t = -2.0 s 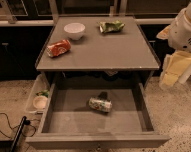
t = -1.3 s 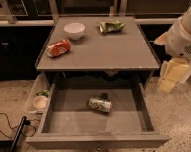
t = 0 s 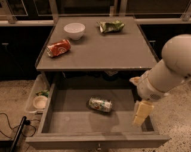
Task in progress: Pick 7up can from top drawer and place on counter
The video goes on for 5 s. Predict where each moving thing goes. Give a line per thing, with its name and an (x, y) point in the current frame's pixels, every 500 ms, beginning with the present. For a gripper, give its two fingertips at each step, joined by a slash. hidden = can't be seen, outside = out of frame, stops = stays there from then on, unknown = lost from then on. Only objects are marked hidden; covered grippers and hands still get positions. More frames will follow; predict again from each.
7up can: (101, 104) (101, 104) (101, 104) (101, 104) (101, 104) (101, 104) (101, 104) (100, 104) (100, 102) (101, 104) (106, 101)
robot gripper with yellow fingers: (130, 80)/(136, 125) (124, 86)/(124, 124) (123, 87)/(121, 124) (121, 88)/(118, 123) (116, 87)/(111, 120) (111, 86)/(106, 118) (106, 87)/(101, 118) (103, 91)/(99, 114) (101, 95)/(98, 108) (102, 96)/(99, 110) (108, 93)/(104, 107)

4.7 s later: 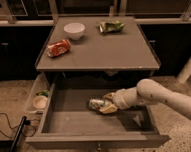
7up can: (101, 105) (108, 99) (115, 93) (122, 86) (127, 69) (133, 50) (133, 45) (131, 42) (127, 36) (124, 40) (121, 44)
robot gripper with yellow fingers: (102, 97)/(99, 110) (110, 91)/(107, 105) (118, 85)/(114, 100) (125, 78)/(121, 93) (130, 60)/(126, 77) (136, 41)/(132, 59) (137, 36)/(133, 53) (135, 34)/(130, 50) (131, 28)/(127, 43) (127, 32)/(124, 47) (124, 36)/(120, 50)

